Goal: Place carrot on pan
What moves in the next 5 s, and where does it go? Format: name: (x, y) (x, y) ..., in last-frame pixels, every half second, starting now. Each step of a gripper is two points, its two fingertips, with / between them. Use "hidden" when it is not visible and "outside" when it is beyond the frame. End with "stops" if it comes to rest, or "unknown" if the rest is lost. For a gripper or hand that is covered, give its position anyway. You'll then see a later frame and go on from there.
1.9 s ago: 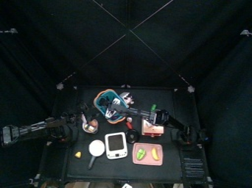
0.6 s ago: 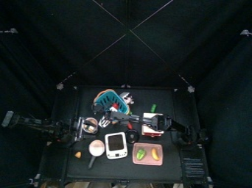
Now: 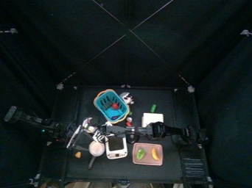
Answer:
robot's left gripper: (93, 138)/(87, 148) (93, 138)/(87, 148) (90, 141)/(83, 151) (94, 126)/(90, 137) (94, 123)/(92, 134) stops
robot's right gripper: (96, 138)/(101, 133) (94, 146)/(99, 141) (94, 146)/(99, 142) (94, 147)/(100, 142) (95, 148)/(100, 144) (94, 149)/(99, 145) (93, 150)/(100, 145) (93, 151)/(100, 146) (94, 152)/(101, 147) (96, 151)/(101, 147) (94, 148)/(101, 145)

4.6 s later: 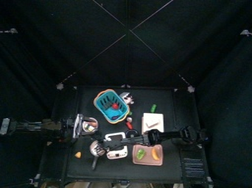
robot's right gripper: (96, 150)/(101, 146) (93, 148)/(100, 145) (93, 146)/(99, 144) (93, 147)/(101, 144) (94, 143)/(103, 139) (101, 138)/(110, 134) (108, 134)/(116, 130) (112, 130)/(121, 126) (117, 126)/(126, 122) (117, 128)/(126, 122) (126, 122)/(135, 116)

